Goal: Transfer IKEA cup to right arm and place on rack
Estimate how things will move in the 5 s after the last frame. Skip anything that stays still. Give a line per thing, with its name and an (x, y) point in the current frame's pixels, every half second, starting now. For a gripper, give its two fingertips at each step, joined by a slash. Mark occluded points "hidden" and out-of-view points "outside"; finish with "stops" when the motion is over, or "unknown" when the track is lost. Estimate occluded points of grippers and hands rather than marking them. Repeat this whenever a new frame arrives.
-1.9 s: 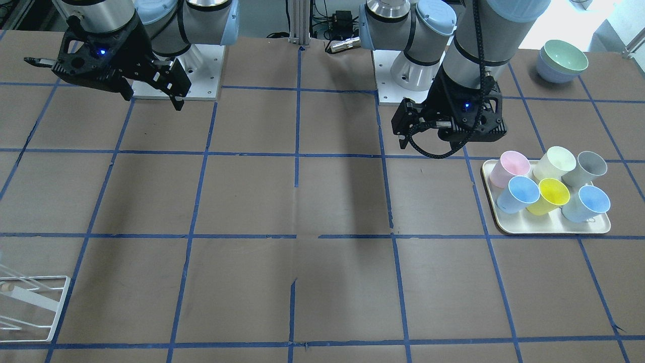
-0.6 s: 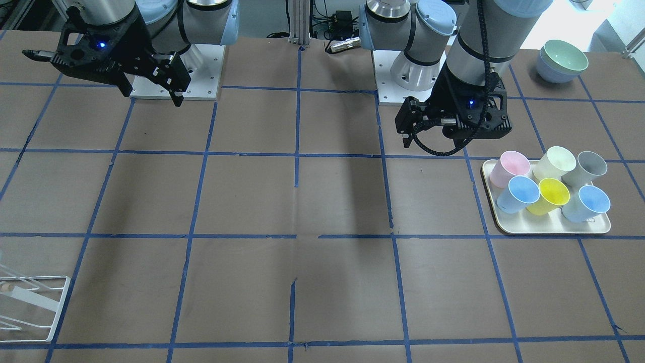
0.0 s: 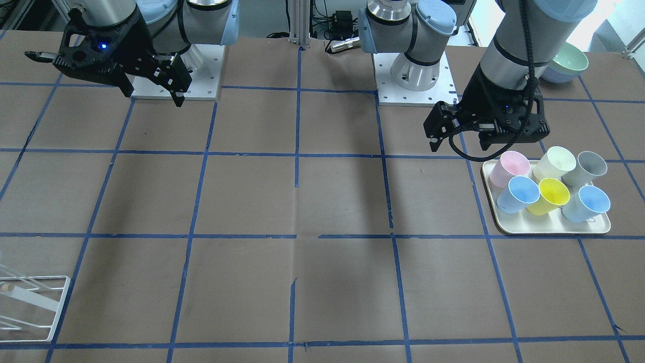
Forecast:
light blue plastic cup: (518, 195) (518, 195) (518, 195) (518, 195) (518, 195) (518, 195) (517, 195) (516, 195) (507, 186) (490, 169) (473, 152)
robot's left gripper: (478, 147)/(432, 148) (527, 155)/(481, 152) (564, 169)/(520, 156) (577, 190)/(538, 173) (553, 202)/(521, 181) (546, 209)/(516, 187) (544, 212)/(516, 193) (532, 208)/(522, 201) (528, 203)/(527, 203) (533, 195)/(532, 195) (505, 169)/(504, 169)
robot's right gripper: (180, 103)/(135, 95) (181, 102)/(135, 96) (182, 102)/(135, 97) (182, 103)/(136, 97) (184, 103)/(138, 98) (210, 98)/(168, 99) (246, 86)/(208, 96) (266, 62)/(237, 85) (261, 45)/(240, 78) (267, 39)/(251, 76) (267, 47)/(252, 82)

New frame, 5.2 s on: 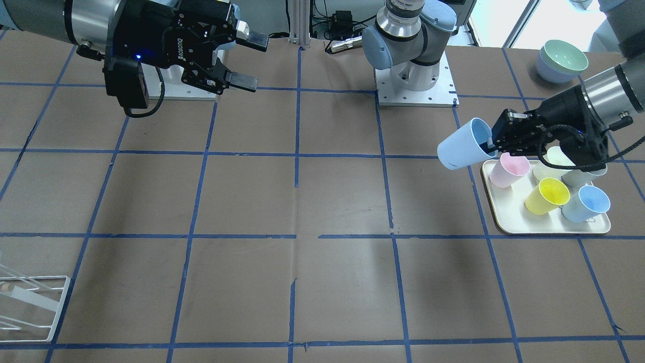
light blue plastic cup: (465, 144) (409, 107) (354, 70) (324, 46) (315, 41) (307, 37) (303, 34) (304, 34) (305, 33) (296, 37) (247, 66)
robot's left gripper: (479, 155)/(478, 154) (411, 127)/(410, 126) (359, 86)/(358, 85) (329, 62)/(329, 61) (312, 52)/(311, 51) (310, 53)/(310, 51) (310, 54)/(310, 52) (310, 54)/(310, 53) (310, 56)/(309, 52) (318, 68)/(313, 36) (330, 74)/(319, 42)
robot's right gripper: (266, 48)/(256, 85) (266, 45)/(267, 84) (263, 52)/(270, 87) (263, 55)/(271, 88) (265, 49)/(275, 81) (264, 36)/(277, 69) (275, 25)/(286, 59) (284, 26)/(292, 56) (288, 28)/(294, 52) (273, 33)/(282, 58) (231, 47)/(246, 72)

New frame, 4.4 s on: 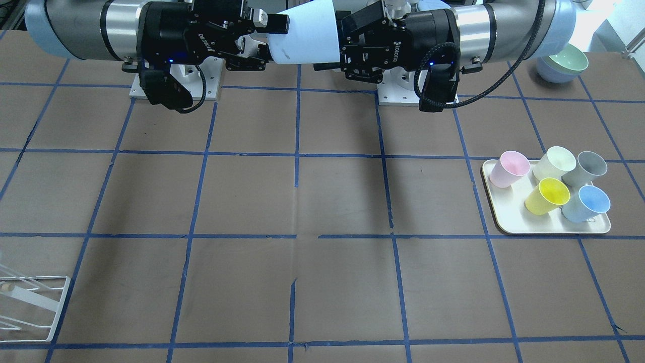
light blue plastic cup: (304, 32) (255, 61) (208, 89) (177, 113) (141, 137) (65, 162) (32, 187) (14, 213) (0, 235) (2, 245) (5, 254)
robot's left gripper: (317, 67)/(312, 38) (326, 71)/(318, 36) (364, 107)/(340, 90) (430, 139)/(392, 138) (466, 138)/(422, 144) (463, 145)/(417, 151) (456, 145)/(410, 149) stops
robot's right gripper: (278, 31)/(286, 56) (243, 43)/(256, 68) (191, 81)/(204, 99) (181, 114)/(174, 123) (133, 133)/(110, 137) (73, 151)/(36, 155) (26, 187)/outside outside outside outside (8, 247)/outside

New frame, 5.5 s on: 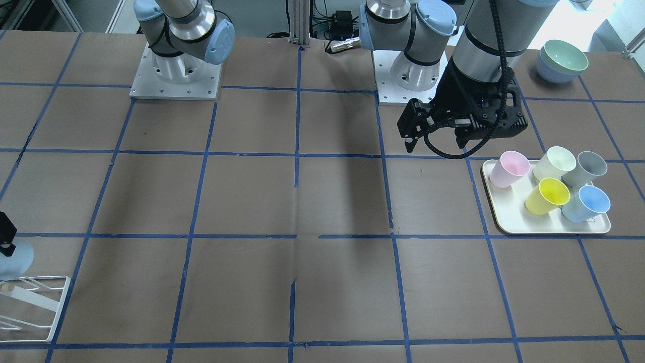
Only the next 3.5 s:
robot's right gripper: (17, 253)/outside (21, 256)/outside (17, 256)/outside (12, 228)/outside (47, 160)/outside (118, 124)/(68, 123) (175, 111)/(127, 111) (179, 111)/(131, 111)

